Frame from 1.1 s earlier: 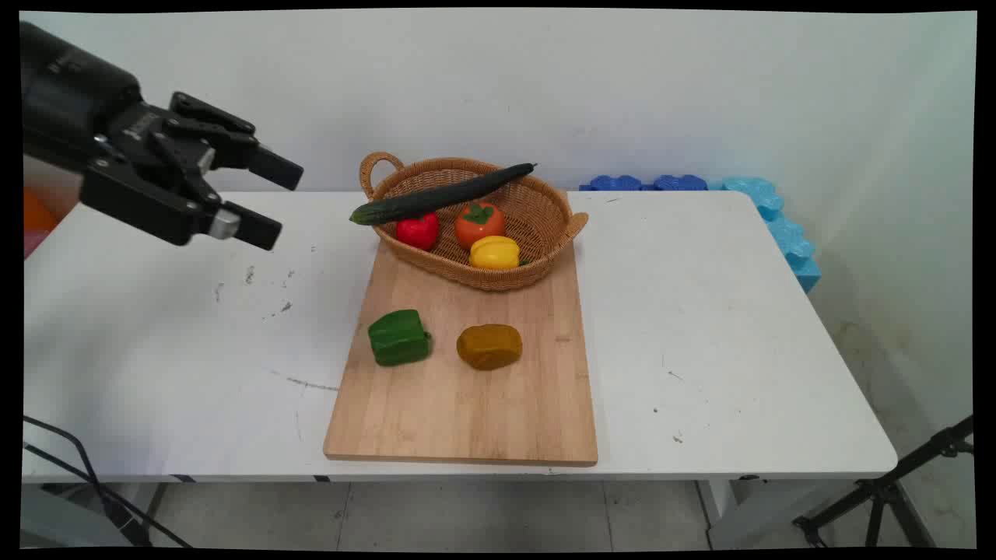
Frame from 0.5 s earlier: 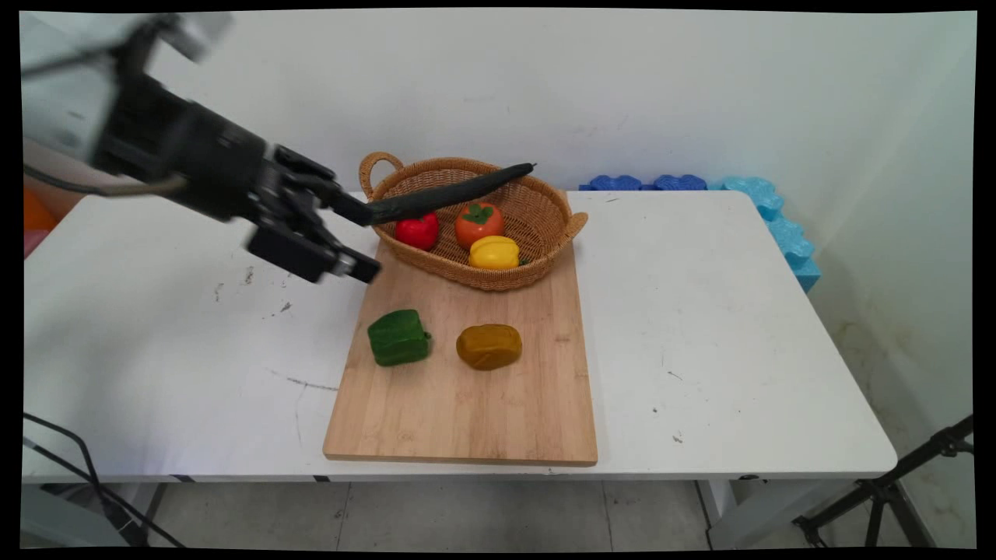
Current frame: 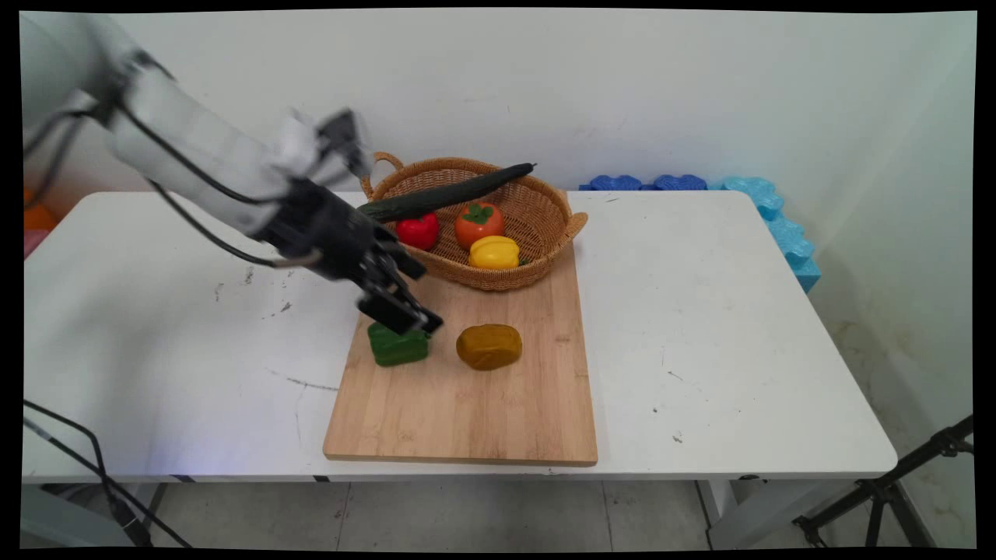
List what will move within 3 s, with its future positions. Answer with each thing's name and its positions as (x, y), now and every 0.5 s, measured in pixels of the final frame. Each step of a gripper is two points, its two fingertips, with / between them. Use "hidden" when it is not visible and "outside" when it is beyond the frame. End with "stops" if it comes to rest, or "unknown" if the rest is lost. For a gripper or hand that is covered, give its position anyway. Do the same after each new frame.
brown potato: (489, 345) (489, 345) (491, 339) (493, 333) (494, 311) (491, 246) (491, 203)
black robot gripper: (437, 325)/(422, 272) (477, 359)/(461, 309) (490, 357)/(476, 312) (501, 352)/(489, 313) (509, 333)/(499, 298) (509, 266)/(500, 233) (510, 218)/(502, 190)

